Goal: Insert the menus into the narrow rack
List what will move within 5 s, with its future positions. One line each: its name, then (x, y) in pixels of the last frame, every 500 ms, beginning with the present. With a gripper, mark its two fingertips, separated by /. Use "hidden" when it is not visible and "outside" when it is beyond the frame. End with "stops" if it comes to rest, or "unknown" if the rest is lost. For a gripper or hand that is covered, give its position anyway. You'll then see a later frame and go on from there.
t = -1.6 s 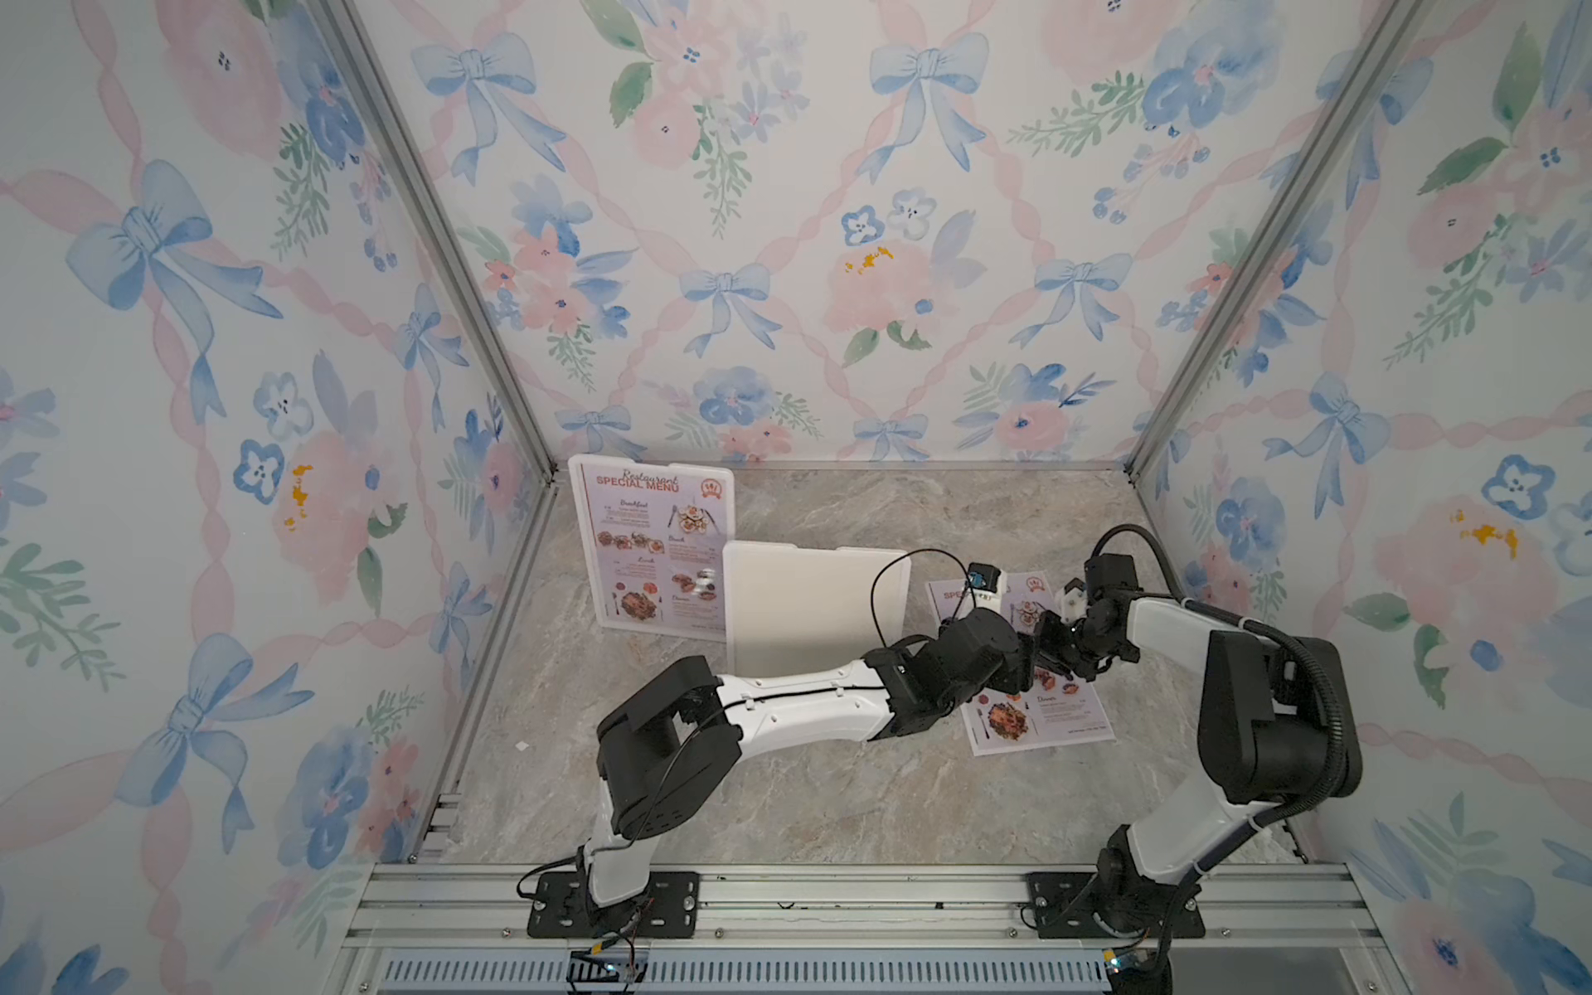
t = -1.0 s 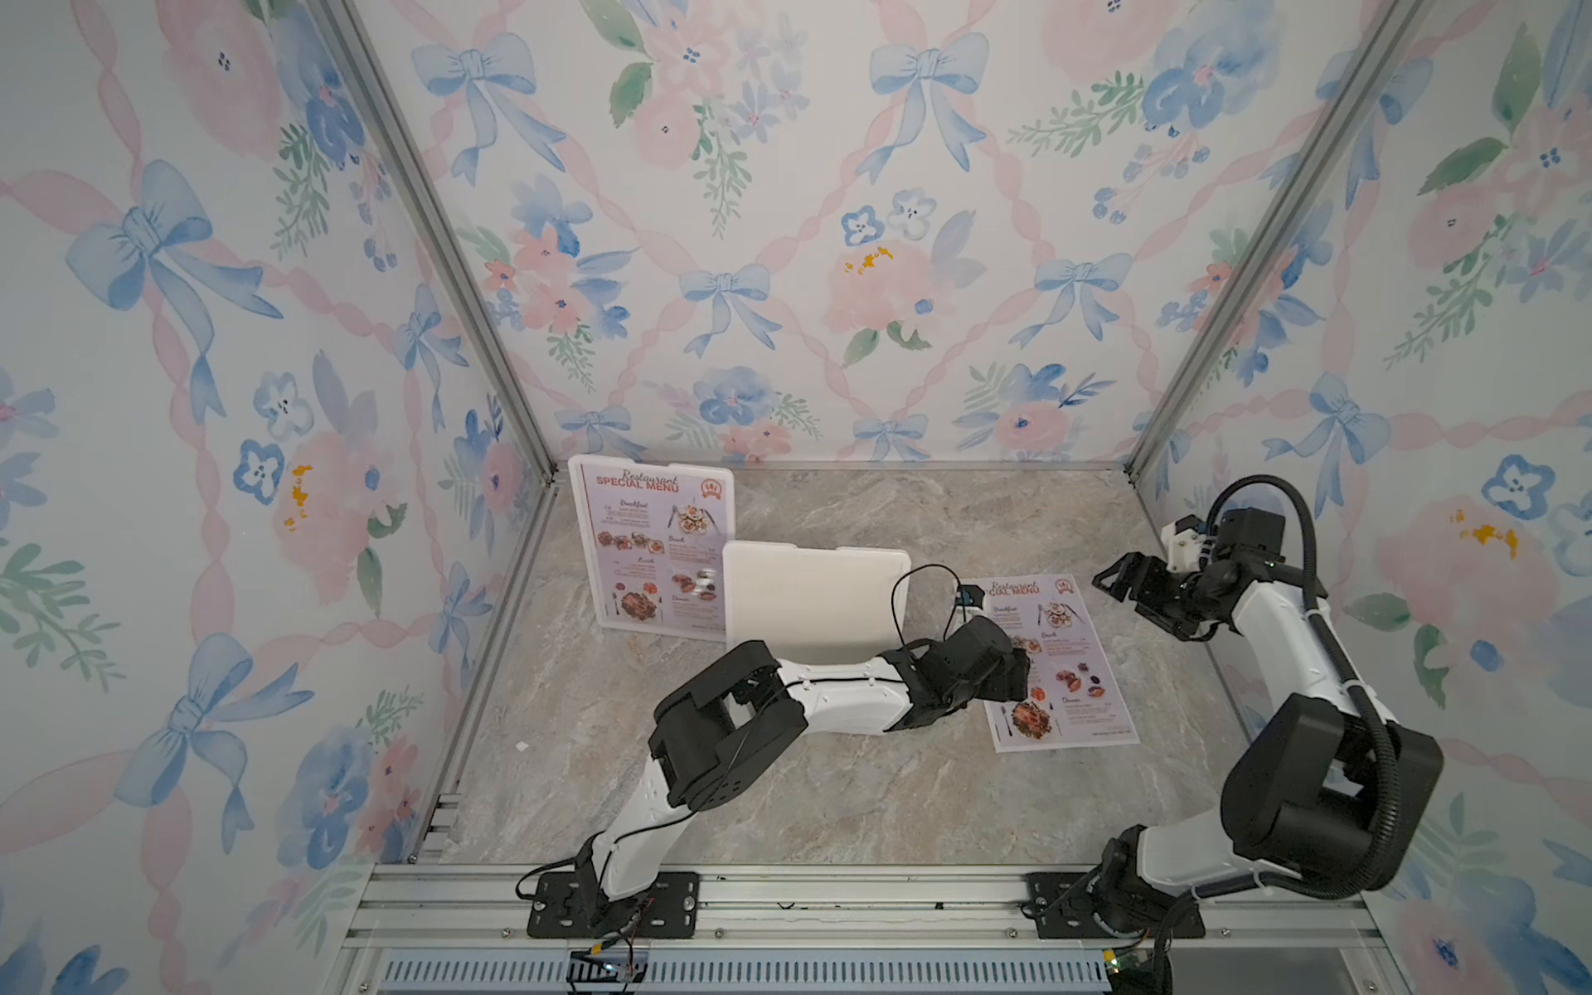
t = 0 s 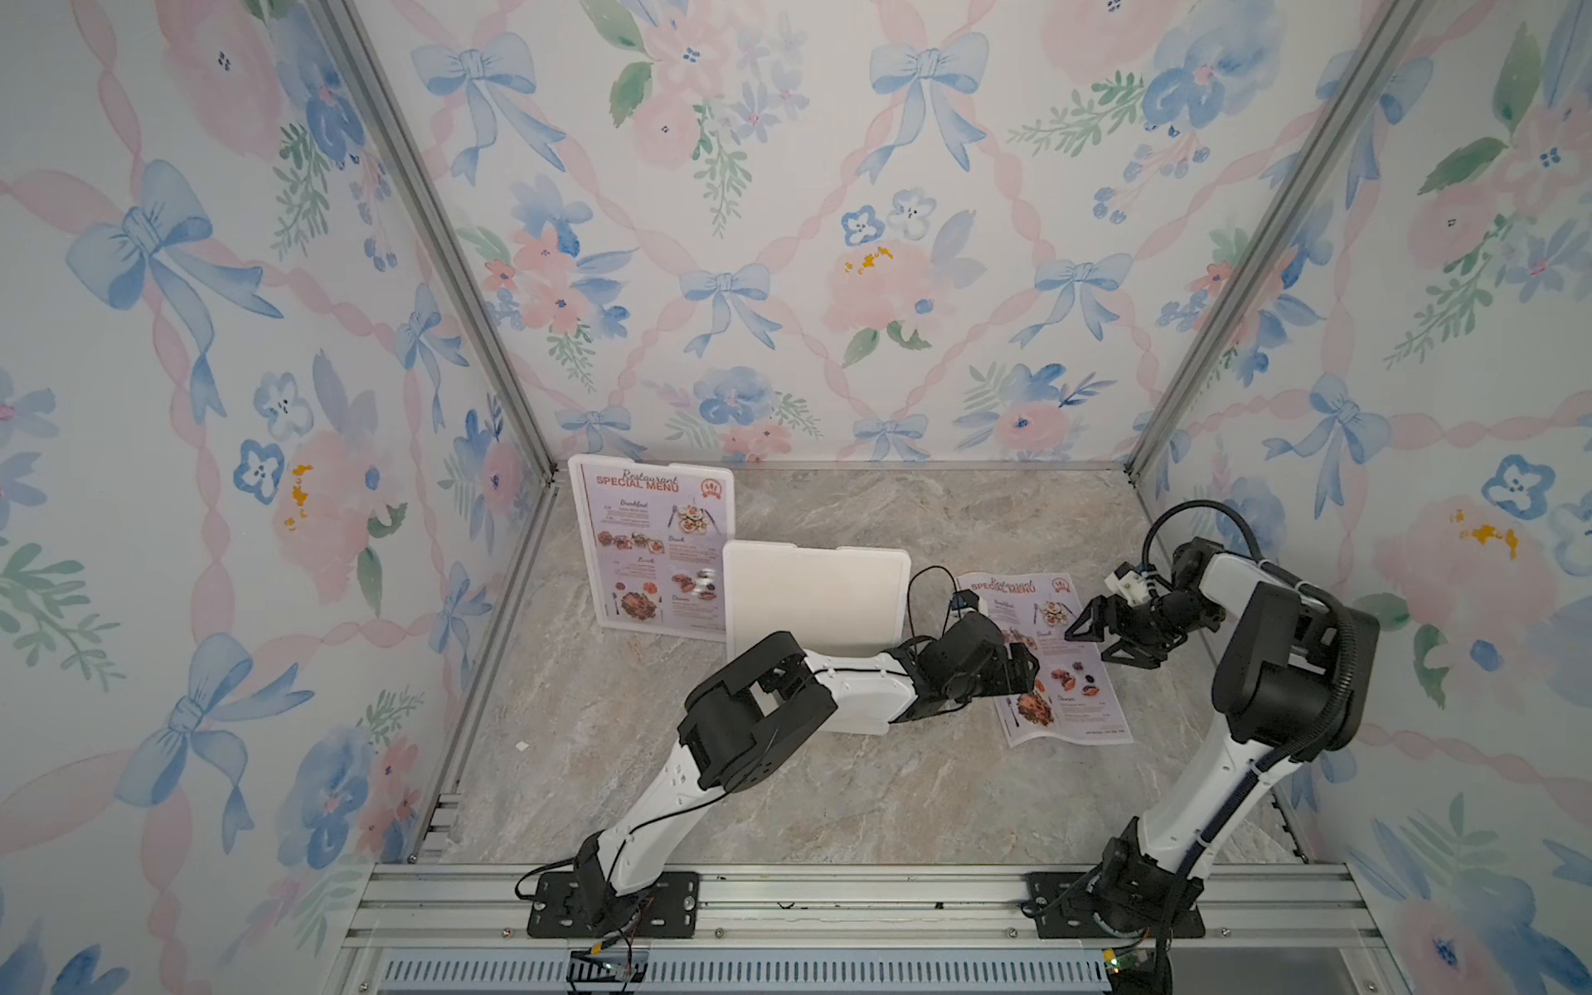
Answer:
pink restaurant menu sheet: (1045, 657) (1040, 655) (1036, 648) (1062, 560) (1024, 476) (965, 395) (979, 384) (958, 385) (968, 382) (949, 391) (908, 415)
robot's left gripper: (986, 671)/(1037, 666) (995, 669)/(1044, 664) (1004, 671)/(1020, 670) (1047, 592)/(1072, 602) (1005, 500)/(1029, 511) (926, 431)/(948, 448) (911, 426)/(933, 445) (895, 414)/(915, 426) (891, 412)/(910, 424) (835, 409)/(892, 440) (780, 395)/(851, 438)
robot's right gripper: (1069, 636)/(1102, 654) (1039, 633)/(1070, 651) (1052, 628)/(1082, 651) (1093, 557)/(1127, 569) (1105, 527)/(1131, 520) (1020, 514)/(1033, 481) (971, 467)/(976, 427) (988, 463)/(988, 439) (973, 454)/(975, 443) (945, 451)/(945, 450) (949, 476)/(949, 476)

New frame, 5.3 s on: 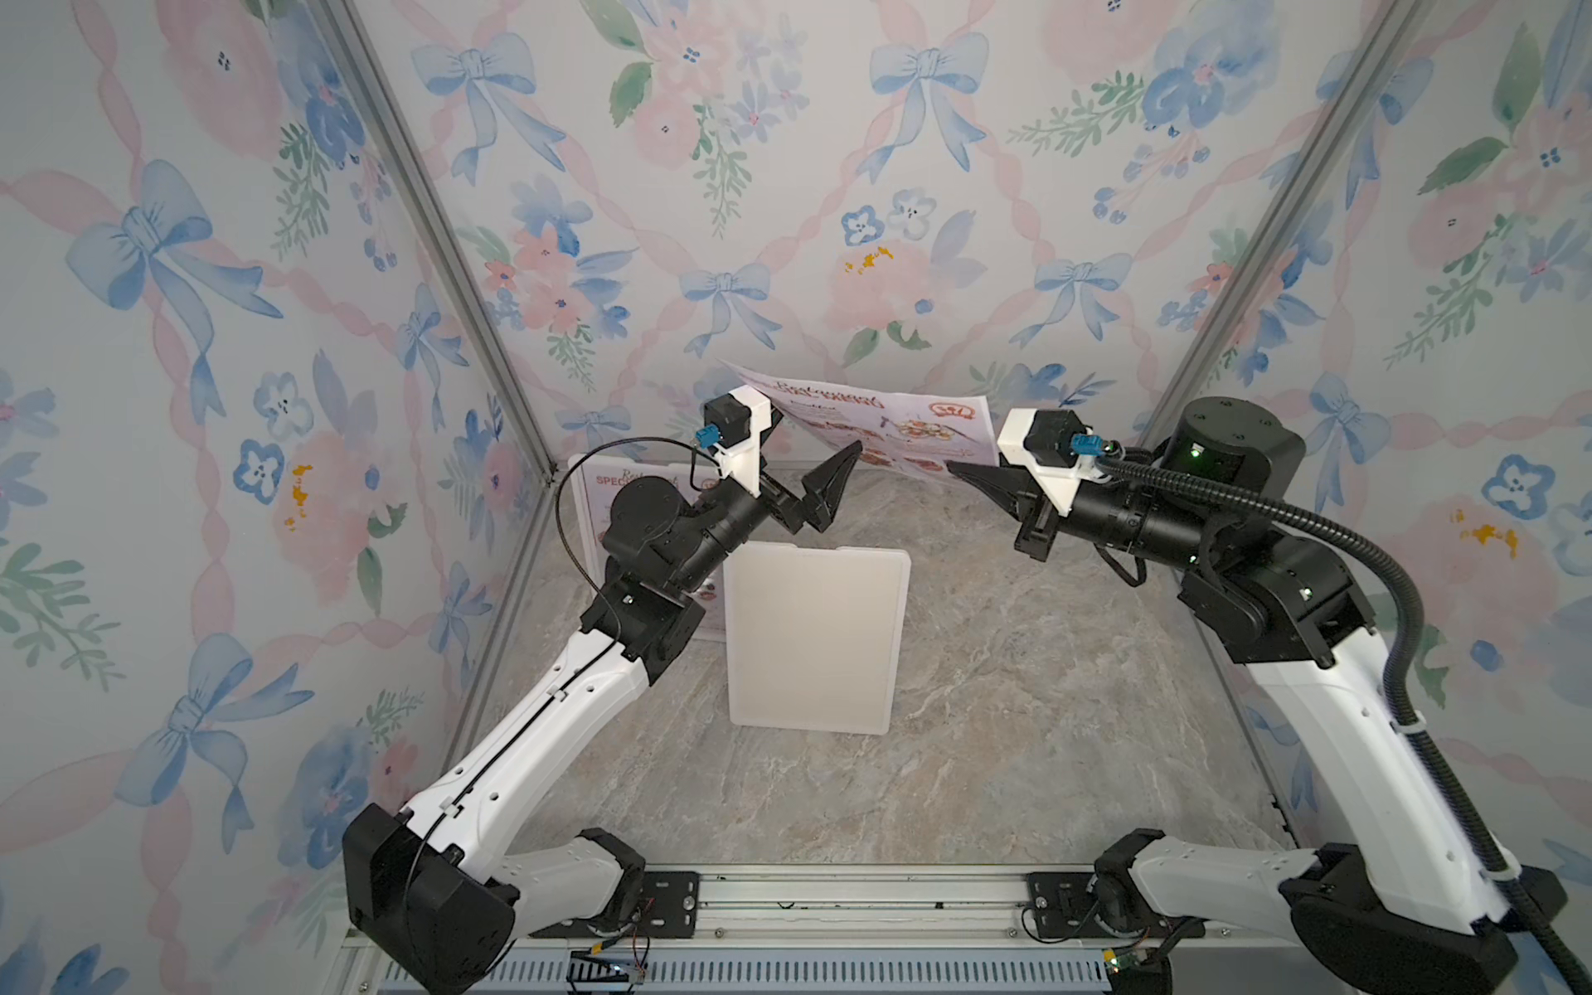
pink restaurant menu sheet: (878, 433) (910, 403) (909, 391) (908, 390) (908, 406) (909, 416) (910, 422) stops
robot's left gripper: (791, 398)/(857, 444) (795, 383)/(844, 431) (813, 392)/(828, 408) (806, 397)/(813, 405) (810, 410)/(811, 411) (816, 411)/(817, 412) (822, 413)/(823, 414) stops
robot's right gripper: (951, 464)/(951, 463) (983, 433)/(983, 433) (974, 431)/(975, 431) (962, 440)/(962, 440) (960, 458)/(961, 458) (958, 464)/(958, 464) (961, 466)/(961, 466) stops

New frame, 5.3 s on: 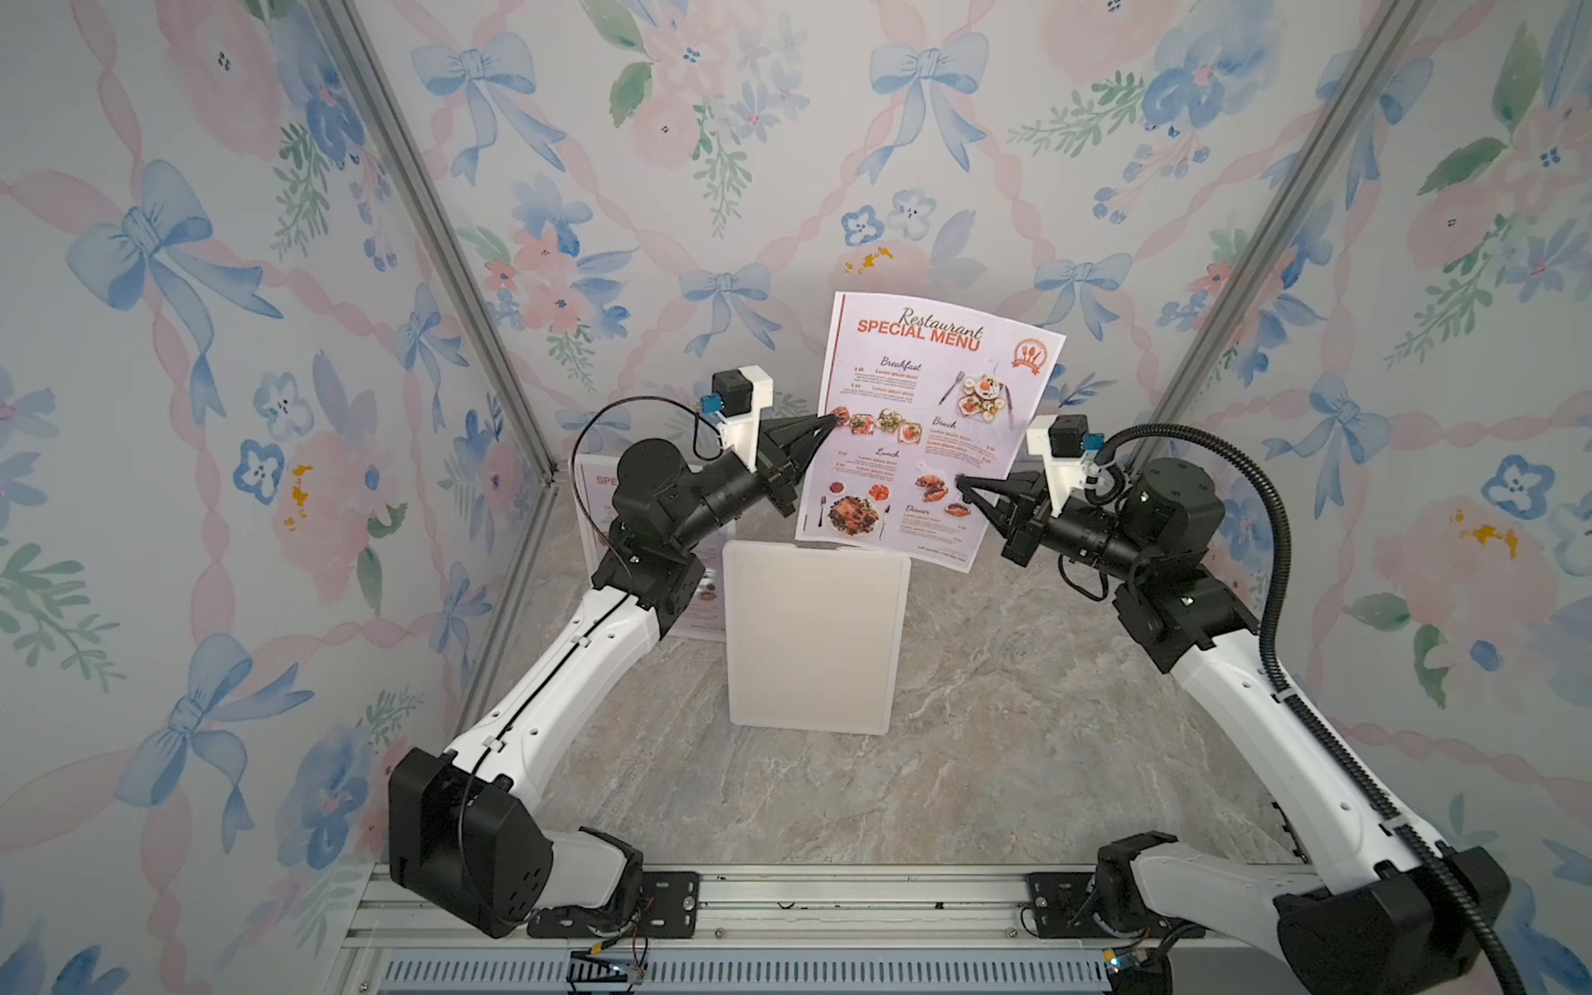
robot's left gripper: (830, 418)/(831, 419) (830, 418)/(831, 419) (824, 416)/(825, 417) (823, 417)/(824, 418) (830, 423)/(831, 424) (832, 419)/(833, 420) (839, 420)/(840, 421) (841, 422)/(843, 423) (823, 407)/(846, 428) (827, 416)/(852, 441) (825, 442)/(841, 462)

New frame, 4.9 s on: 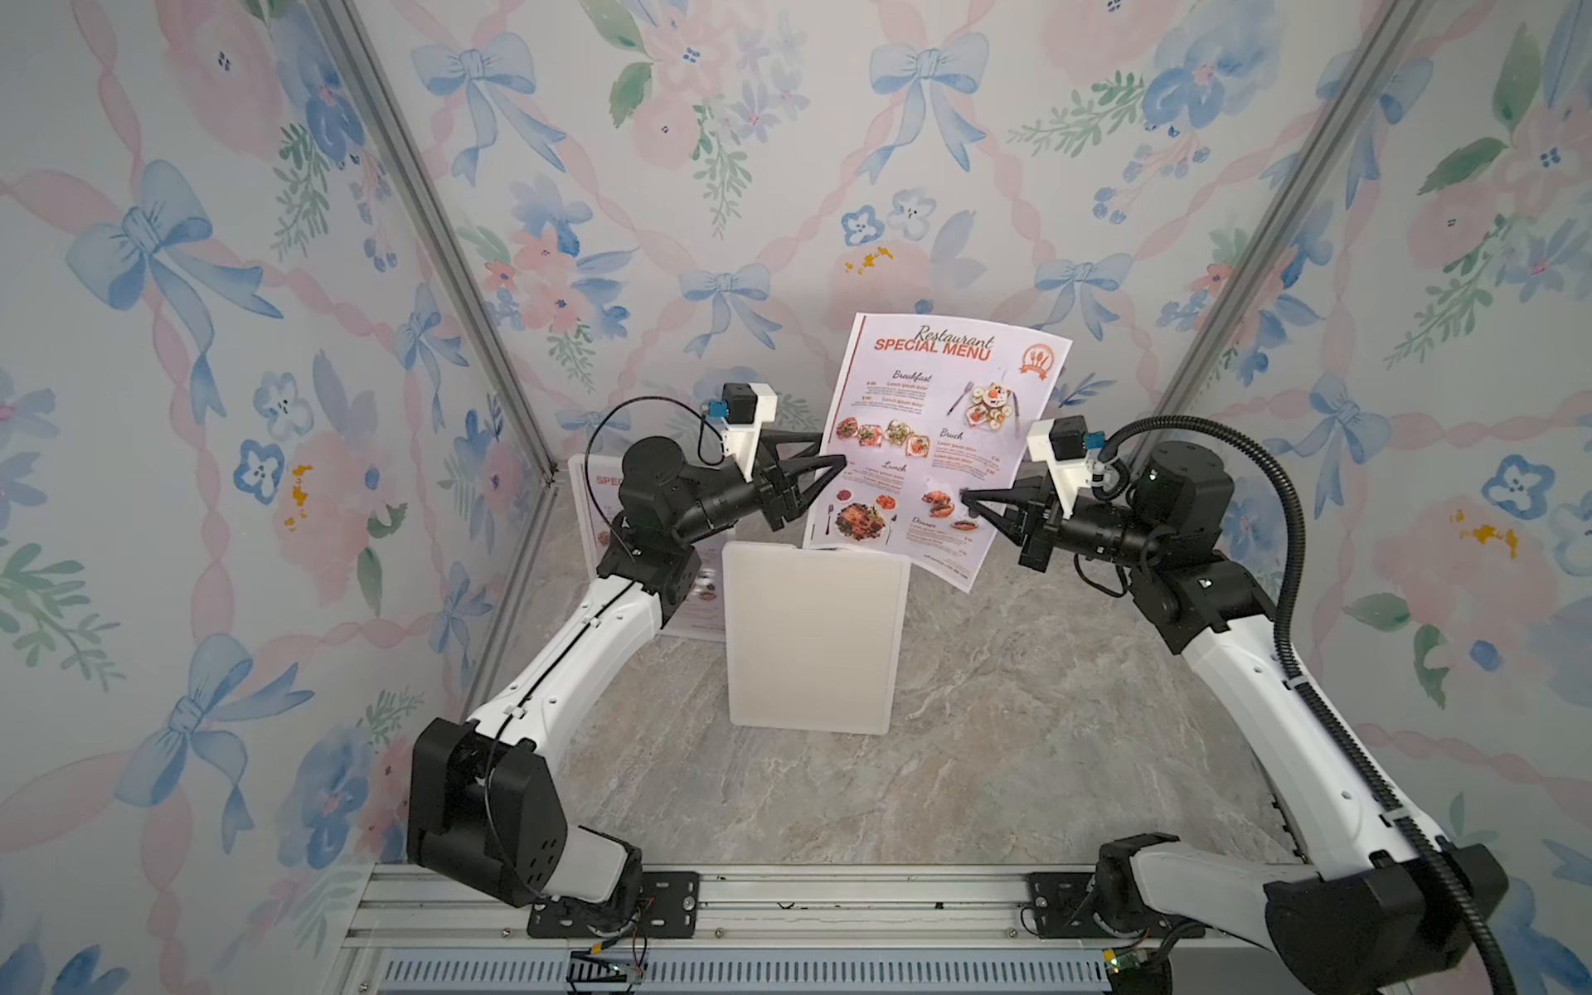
robot's left gripper: (826, 439)/(842, 460) (820, 456)/(829, 468) (825, 465)/(826, 466) (818, 468)/(818, 469) (817, 468)/(818, 469) (810, 468)/(810, 469) (810, 468)/(810, 469) (806, 472)/(807, 473) (805, 464)/(809, 470) (808, 468)/(819, 481) (810, 489)/(812, 493)

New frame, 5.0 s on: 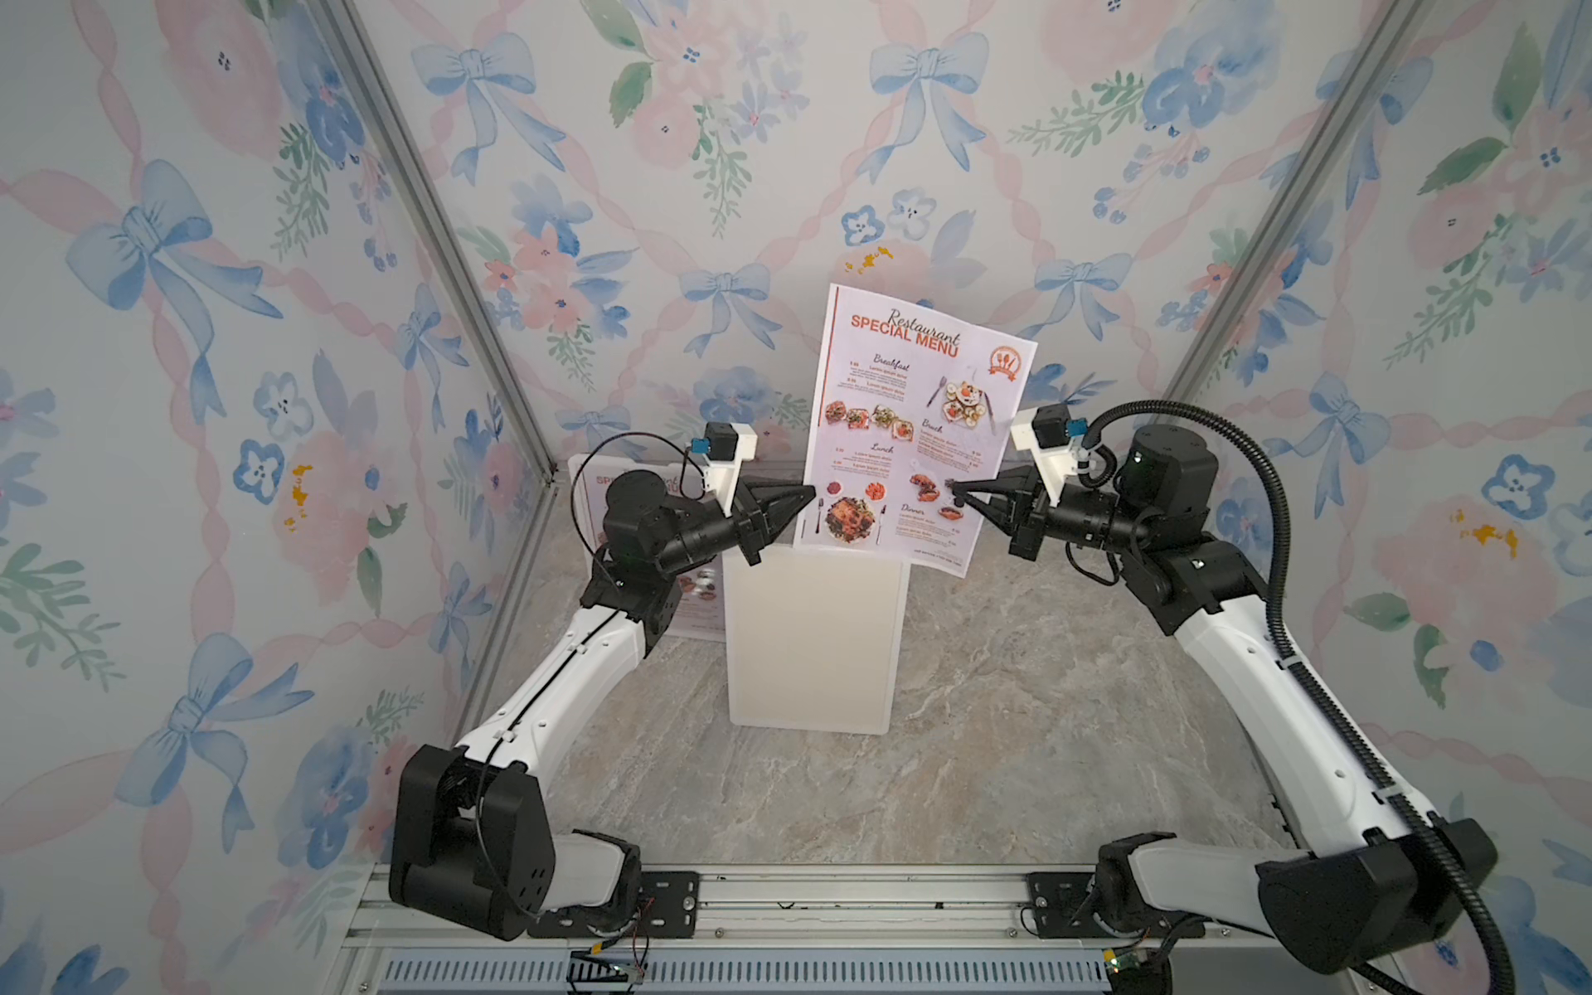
pink restaurant menu sheet: (908, 430) (900, 433) (893, 433) (899, 434) (900, 437) (895, 438) (882, 436) (868, 437) (857, 435) (849, 436) (839, 437)
robot's left gripper: (809, 487)/(813, 492) (809, 498)/(810, 499) (808, 499)/(808, 500) (807, 498)/(807, 499) (812, 501)/(813, 502) (807, 500)/(808, 500) (797, 497)/(798, 497) (780, 501)/(781, 502) (764, 502)/(765, 503) stops
robot's right gripper: (955, 487)/(955, 487) (951, 491)/(954, 485) (953, 491)/(953, 491) (963, 490)/(963, 490) (966, 499)/(966, 499) (964, 496)/(964, 496) (949, 490)/(949, 490) (931, 488)/(931, 487) (921, 490)/(921, 490) (914, 488)/(922, 473) (907, 494)/(912, 485)

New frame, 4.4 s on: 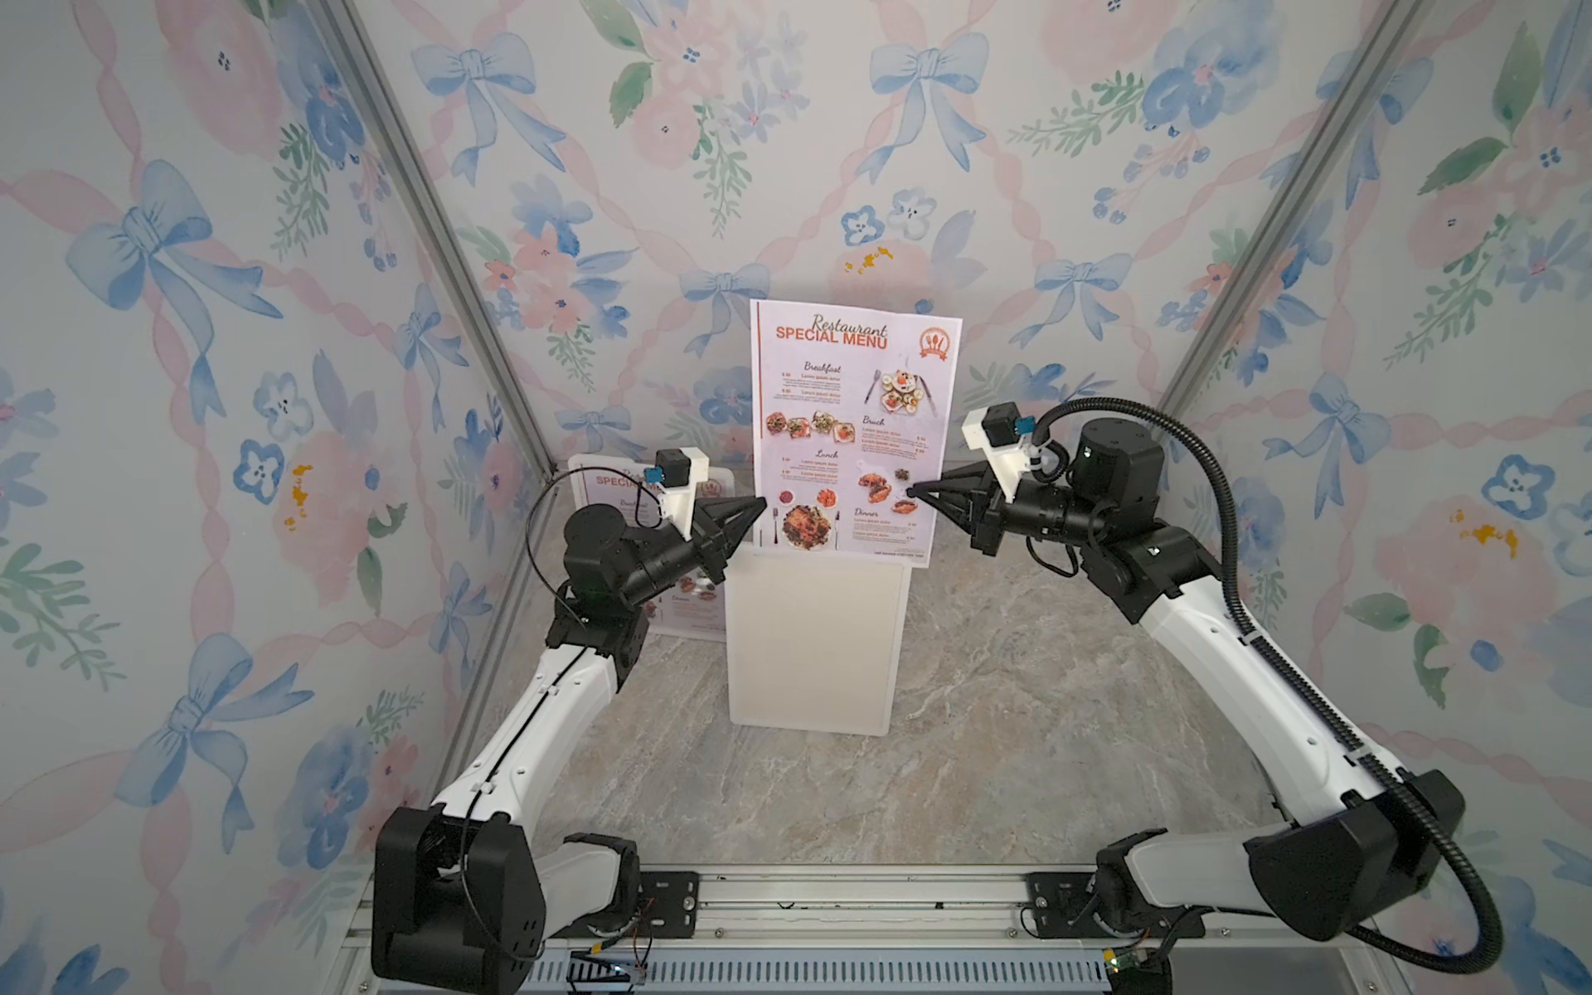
pink restaurant menu sheet: (851, 435) (841, 436) (830, 438) (828, 440) (828, 445) (825, 452) (823, 451) (820, 459) (819, 480) (817, 503) (816, 561)
robot's left gripper: (762, 502)/(763, 502) (759, 505)/(760, 506) (750, 509)/(750, 509) (741, 509)/(742, 510) (736, 509)/(737, 509) (736, 518)/(736, 518) (731, 512)/(745, 525) (736, 497)/(750, 509) (747, 479)/(760, 492) stops
robot's right gripper: (917, 486)/(919, 482) (906, 493)/(914, 479) (910, 495)/(911, 495) (904, 500)/(904, 500) (901, 508)/(901, 508) (897, 515)/(909, 494) (890, 492)/(896, 483) (895, 496)/(895, 496) (887, 506)/(897, 488) (889, 481)/(889, 481) (884, 495)/(895, 475)

